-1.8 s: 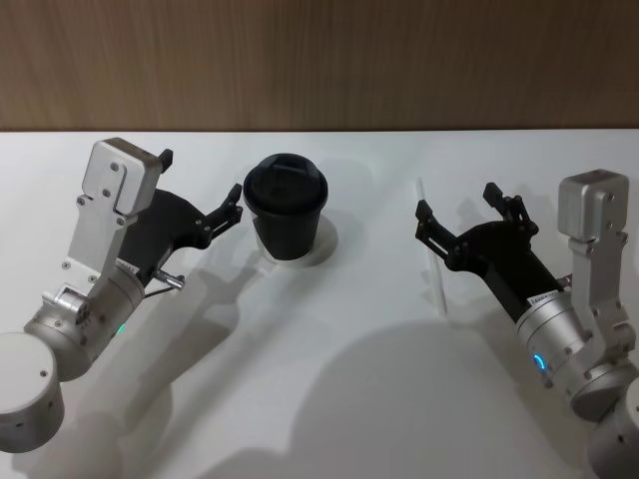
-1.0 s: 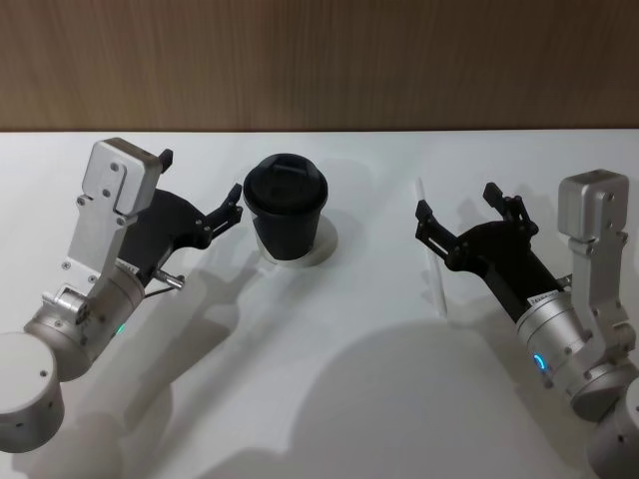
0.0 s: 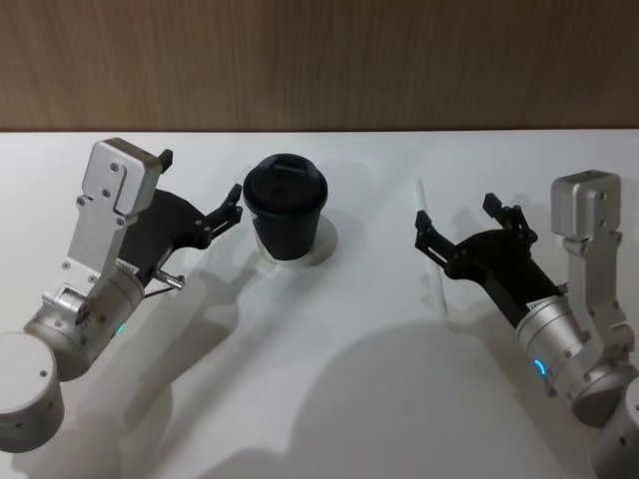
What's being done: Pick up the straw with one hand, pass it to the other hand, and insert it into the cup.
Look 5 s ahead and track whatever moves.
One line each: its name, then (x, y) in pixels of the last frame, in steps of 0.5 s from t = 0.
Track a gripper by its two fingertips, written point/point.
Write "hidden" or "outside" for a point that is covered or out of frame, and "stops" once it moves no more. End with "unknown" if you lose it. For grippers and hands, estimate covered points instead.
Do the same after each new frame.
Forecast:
white straw: (430, 246) (430, 246) (430, 246) (430, 246) (431, 247) (429, 243) (424, 232) (418, 221) (422, 135) (420, 66) (410, 13)
robot's right gripper: (423, 211)/(489, 193) (416, 254)/(481, 237) (420, 280)/(484, 264) (424, 287)/(487, 271) (432, 287)/(472, 277) (435, 294)/(448, 290) (431, 298)/(436, 297) (443, 262)/(445, 261) (459, 188)/(462, 187) (456, 103)/(459, 102) (436, 56)/(439, 55)

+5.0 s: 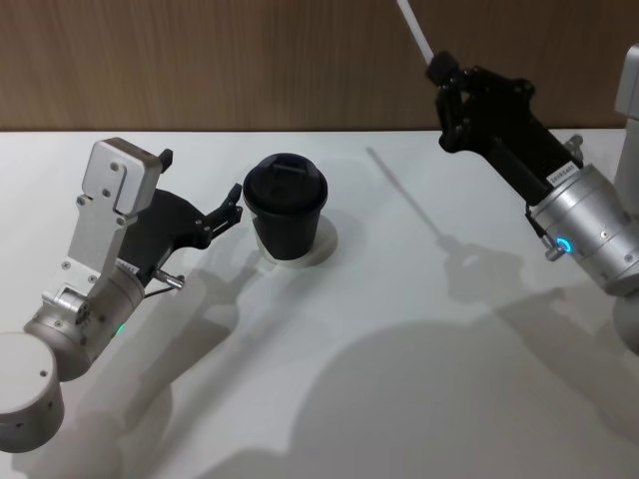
white straw: (408, 11) (380, 6) (355, 2) (340, 2) (330, 2) stops
robot's left gripper: (169, 153)/(236, 188) (169, 153)/(236, 188) (169, 153)/(236, 188) (170, 141)/(238, 173) (177, 102)/(245, 132) (186, 60)/(248, 83) (196, 35)/(245, 46) (225, 14)/(268, 19) outside outside outside
robot's right gripper: (435, 54)/(438, 53) (407, 32)/(409, 30) (371, 22)/(372, 20) (355, 19)/(356, 17) (350, 17)/(352, 15) stops

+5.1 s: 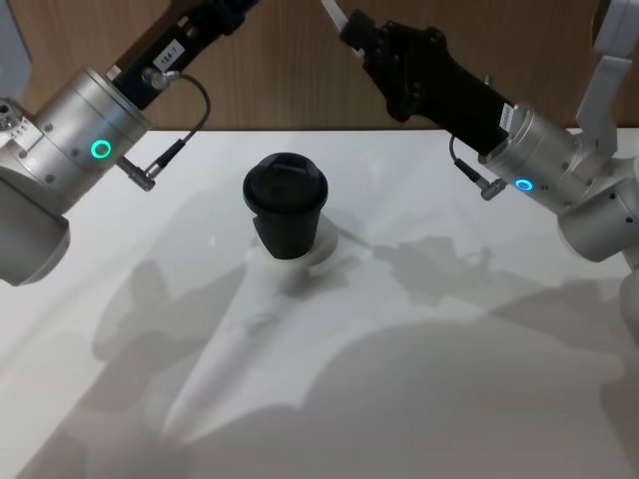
white straw: (329, 2) (329, 2) (329, 2) (329, 2) (327, 2) (322, 2) (308, 5) (277, 22) (256, 46) (247, 70) (247, 82)
robot's left gripper: outside outside outside outside outside outside outside outside (261, 3)/(263, 4) (256, 38)/(259, 39) (254, 54)/(257, 56)
robot's right gripper: (349, 17)/(350, 15) (349, 17)/(350, 15) (349, 17)/(350, 15) (349, 17)/(350, 15) (349, 17)/(350, 15) (343, 19)/(350, 8) (332, 30)/outside (329, 41)/outside stops

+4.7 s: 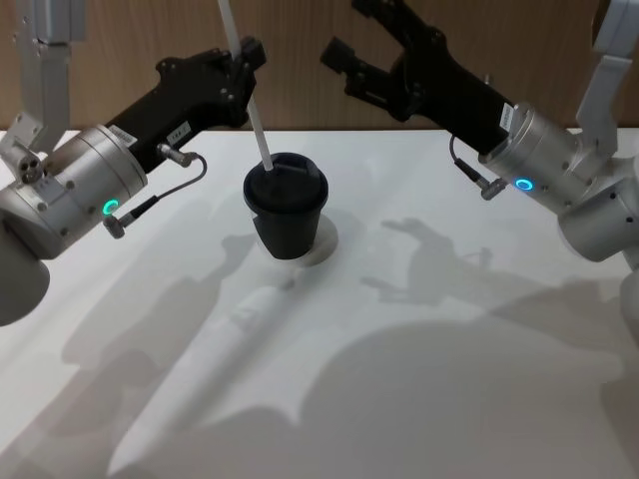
white straw: (245, 79) (248, 84) (251, 89) (255, 95) (261, 99) (267, 107) (269, 127) (261, 167) stops
robot's left gripper: (255, 45)/(258, 47) (256, 59)/(258, 61) (265, 71)/(267, 73) (270, 75)/(273, 76) (275, 80)/(278, 81) (282, 96)/(285, 98) (282, 112)/(293, 117) (260, 114)/(295, 131) (231, 122)/(286, 148) (228, 144)/(281, 171) (223, 163)/(277, 192)
robot's right gripper: (329, 41)/outside (329, 41)/outside (329, 41)/outside (329, 41)/outside (329, 41)/outside (329, 41)/outside (329, 41)/outside (329, 42)/outside (324, 71)/(353, 20) (329, 113)/(358, 65) (327, 167)/(351, 113)

